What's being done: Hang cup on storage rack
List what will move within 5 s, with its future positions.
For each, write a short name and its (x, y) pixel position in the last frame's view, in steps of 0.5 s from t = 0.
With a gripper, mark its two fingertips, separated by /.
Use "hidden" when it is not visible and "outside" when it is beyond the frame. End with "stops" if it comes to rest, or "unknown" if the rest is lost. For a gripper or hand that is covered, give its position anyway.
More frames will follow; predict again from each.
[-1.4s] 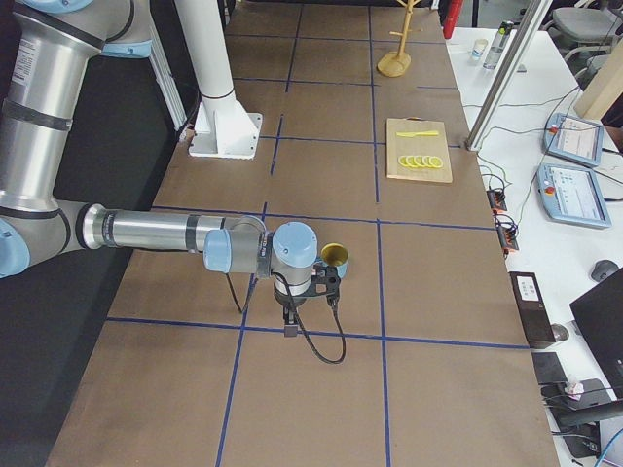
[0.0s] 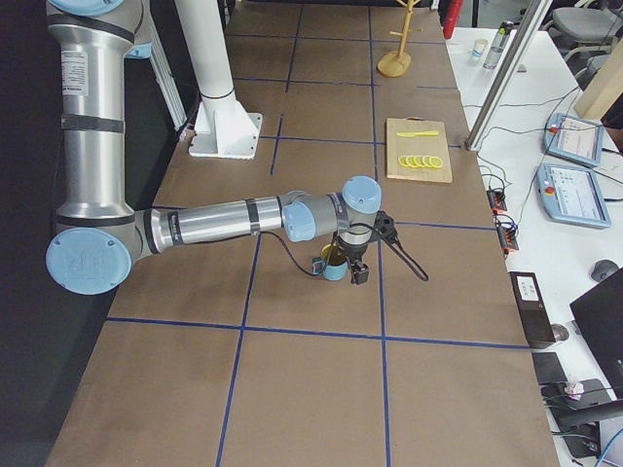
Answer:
blue cup with yellow interior: (333, 262) (333, 262) (333, 262) (333, 262) (333, 262) (337, 249) (342, 233) (351, 202) (361, 148) (348, 137) (335, 126)
robot's right gripper: (341, 255)/(355, 281) (335, 254)/(350, 279) (335, 255)/(349, 279) (339, 256)/(353, 280) (334, 260)/(346, 282) (337, 269)/(339, 273) (342, 257)/(342, 258) (357, 204)/(357, 205) (353, 152)/(353, 152) (339, 129)/(338, 130) (329, 131)/(328, 131)

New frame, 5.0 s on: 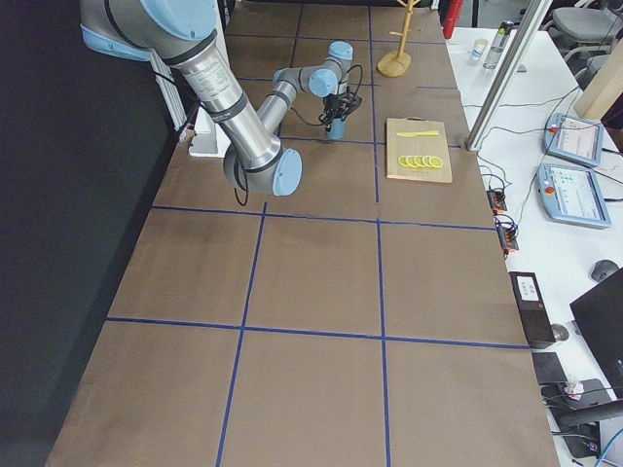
robot's left gripper: outside outside outside outside outside outside outside outside outside/(358, 6) (363, 28)/(350, 31) (355, 68)/(340, 72)
robot's right gripper: (329, 131)/(328, 132) (328, 137)/(325, 140) (335, 128)/(325, 138) (341, 115)/(331, 130) (365, 143)/(364, 163) (377, 204)/(383, 229) (348, 263)/(356, 293) (326, 287)/(330, 319) (327, 285)/(331, 317) (327, 283)/(331, 315) (330, 281)/(334, 313)

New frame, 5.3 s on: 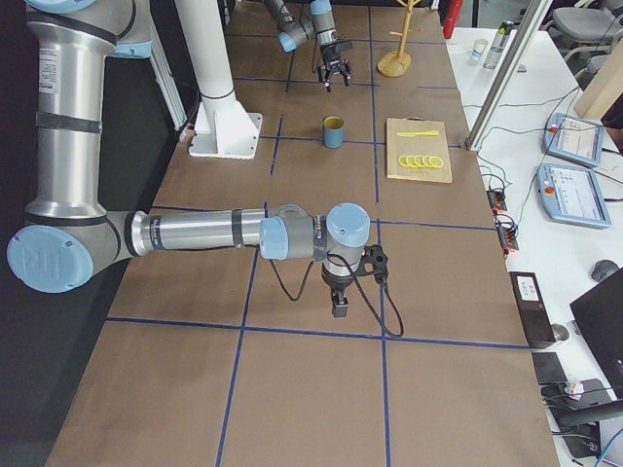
blue cup with yellow interior: (333, 132) (333, 132) (333, 132) (333, 132) (334, 132) (335, 132) (336, 131) (340, 126) (348, 117) (368, 92) (393, 58)
robot's left gripper: (345, 88)/(329, 94) (329, 109)/(312, 117) (328, 117)/(311, 126) (332, 120)/(316, 130) (337, 121)/(322, 131) (336, 127)/(322, 135) (331, 132)/(326, 135) (331, 129)/(328, 131) (343, 116)/(341, 118) (363, 95)/(362, 96) (382, 64)/(384, 63)

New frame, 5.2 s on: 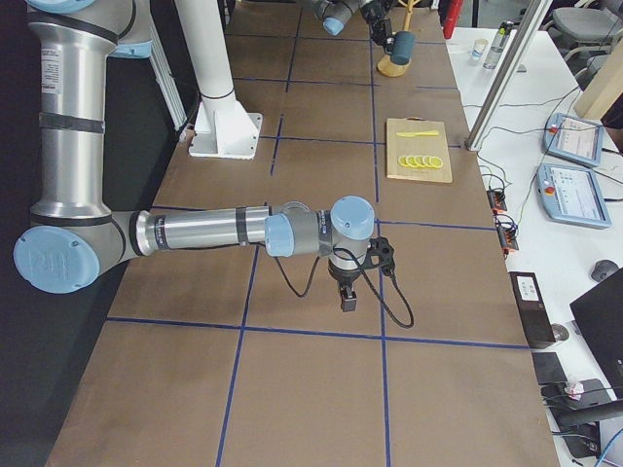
blue cup with yellow interior: (401, 48) (406, 36) (412, 24) (412, 18) (412, 14) (411, 12) (409, 12) (407, 13) (406, 16) stops
robot's left gripper: (387, 56)/(389, 54) (396, 38)/(399, 34) (401, 24)/(404, 20) (401, 18)/(405, 14) (401, 14)/(404, 10) (400, 12)/(403, 7) (398, 11)/(402, 6) (397, 13)/(400, 9) (396, 16)/(399, 12) (394, 19)/(400, 12) (388, 22)/(402, 5)

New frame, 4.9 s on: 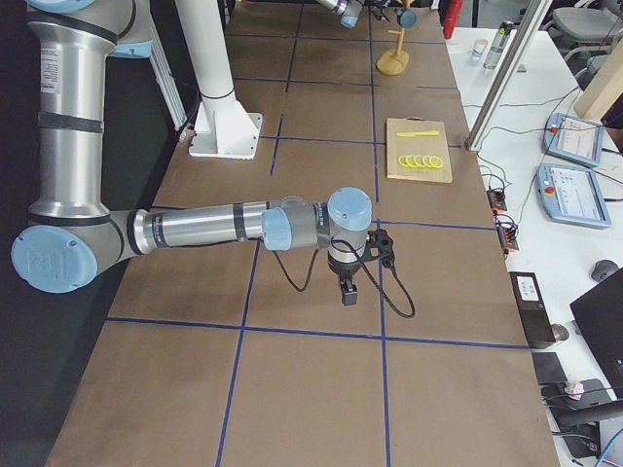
robot's left gripper: (389, 22)/(402, 6) (386, 15)/outside (378, 8)/outside (374, 7)/outside (372, 10)/(372, 4) (373, 11)/(371, 7) (380, 9)/(375, 7) (389, 1)/(380, 6) outside/(377, 5) outside outside

